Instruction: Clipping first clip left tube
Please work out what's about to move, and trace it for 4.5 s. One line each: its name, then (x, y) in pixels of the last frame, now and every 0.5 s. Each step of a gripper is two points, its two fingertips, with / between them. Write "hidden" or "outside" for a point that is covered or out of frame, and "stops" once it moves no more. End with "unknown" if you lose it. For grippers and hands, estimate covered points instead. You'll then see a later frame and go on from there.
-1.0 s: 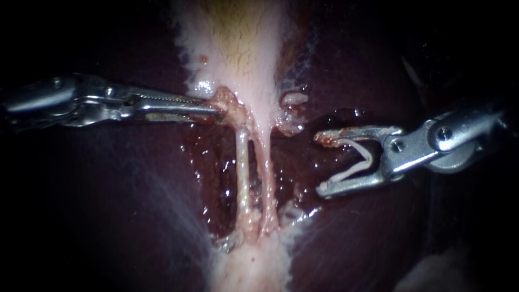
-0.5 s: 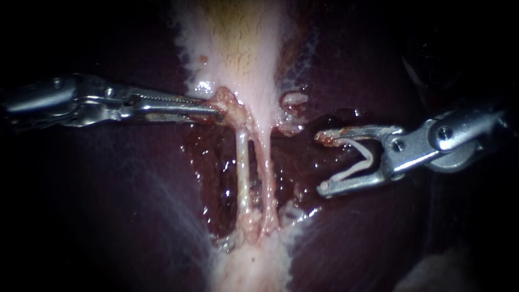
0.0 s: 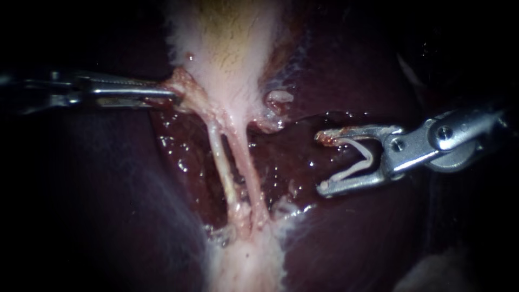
white surgical clip: (350, 162) (346, 163) (300, 174) (260, 189) (245, 190) (232, 195) (224, 214) (212, 228) (206, 227) (204, 225)
left gripper: (181, 97)/(178, 106) (167, 89)/(165, 100) (168, 91)/(165, 102) (169, 95)/(166, 105) stops
right gripper: (316, 138)/(319, 191) (311, 138)/(314, 191) (268, 150)/(268, 202) (235, 168)/(232, 214) (224, 170)/(219, 214) (216, 176)/(205, 221) (195, 199)/(199, 242) (181, 213)/(187, 257) (175, 217)/(180, 250) (177, 223)/(179, 238)

